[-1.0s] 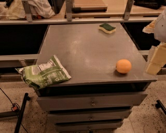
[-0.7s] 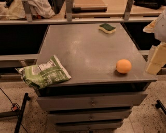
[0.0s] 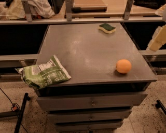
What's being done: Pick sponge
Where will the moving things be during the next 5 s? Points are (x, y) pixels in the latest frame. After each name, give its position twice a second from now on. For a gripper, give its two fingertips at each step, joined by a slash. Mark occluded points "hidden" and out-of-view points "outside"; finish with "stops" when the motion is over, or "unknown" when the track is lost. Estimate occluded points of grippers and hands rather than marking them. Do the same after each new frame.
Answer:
robot gripper: (148, 51)/(156, 13) (141, 37)/(156, 3) (136, 33)/(154, 1) (133, 31)/(153, 2) (129, 30)/(149, 4) (122, 27)/(144, 10) (116, 27)/(137, 15) (113, 29)/(133, 18) (110, 31)/(129, 21) (108, 32)/(126, 22) (106, 33)/(123, 24)

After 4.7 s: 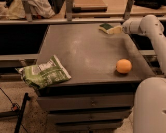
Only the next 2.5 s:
robot gripper: (108, 32)/(125, 23) (105, 33)/(122, 24) (104, 32)/(117, 25) (105, 31)/(112, 26) (105, 31)/(111, 26) (105, 30)/(111, 25)

